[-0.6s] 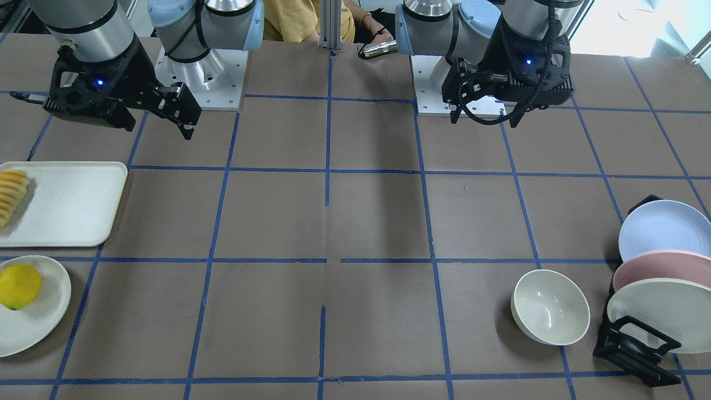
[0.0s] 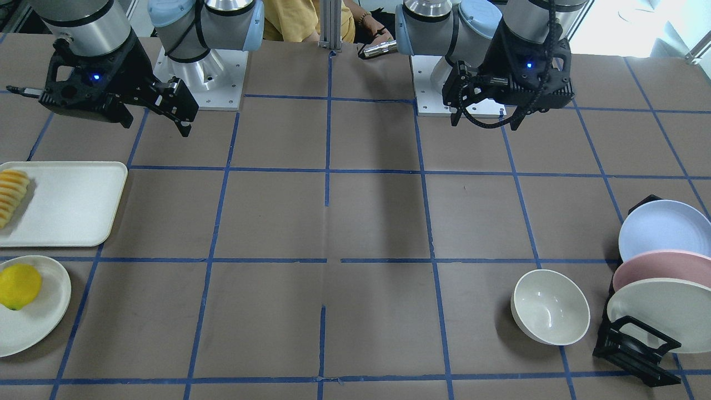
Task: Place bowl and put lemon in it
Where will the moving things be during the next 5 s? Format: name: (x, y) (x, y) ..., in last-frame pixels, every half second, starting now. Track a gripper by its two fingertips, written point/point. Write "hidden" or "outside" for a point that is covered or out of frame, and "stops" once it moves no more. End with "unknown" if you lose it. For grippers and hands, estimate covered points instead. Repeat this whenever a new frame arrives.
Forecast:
white bowl: (550, 307) (550, 307) (550, 307) (550, 307) (550, 307) (550, 307) (536, 303) (522, 300) (507, 297) (405, 273) (328, 254)
yellow lemon: (19, 286) (19, 286) (19, 286) (19, 286) (19, 286) (19, 286) (23, 268) (28, 251) (32, 234) (74, 228) (121, 224)
robot's left gripper: (508, 128)/(455, 124) (529, 180)/(478, 179) (582, 246)/(537, 250) (592, 285)/(550, 289) (591, 299)/(550, 298) (581, 305)/(544, 302) (565, 310)/(545, 308) (558, 310)/(558, 310) (536, 304)/(536, 304) (424, 281)/(424, 281) (354, 262)/(354, 262)
robot's right gripper: (185, 131)/(132, 123) (152, 154)/(102, 143) (57, 233)/(5, 230) (15, 278)/outside (34, 289)/outside (39, 293)/outside (22, 282)/outside (24, 260)/outside (47, 248)/(14, 251) (84, 243)/(51, 243) (133, 240)/(101, 238)

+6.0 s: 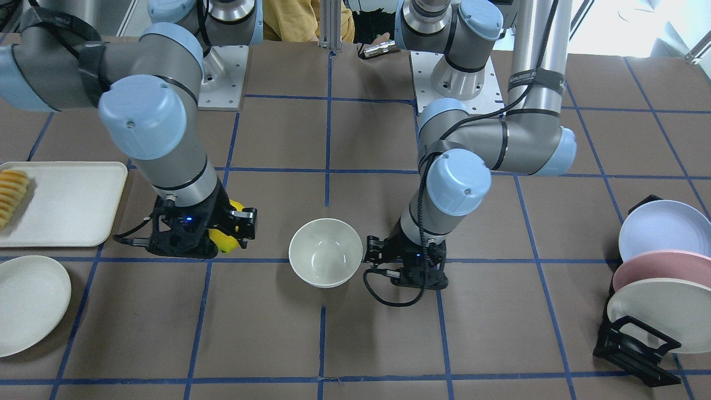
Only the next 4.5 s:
yellow lemon: (227, 226) hidden hidden hidden (325, 260) stops
robot's left gripper: (401, 270)/(374, 267) (479, 235)/(437, 235) (510, 175)/(456, 174) (502, 152)/(449, 149) (501, 143)/(448, 141) stops
robot's right gripper: (242, 241)/(211, 239) (299, 254)/(269, 252) (337, 263)/(309, 262) (340, 262)/(314, 261) (338, 262)/(313, 261) (341, 259)/(304, 257) (311, 238)/(267, 232) (221, 188)/(170, 180) (182, 158)/(130, 150) (182, 141)/(129, 133)

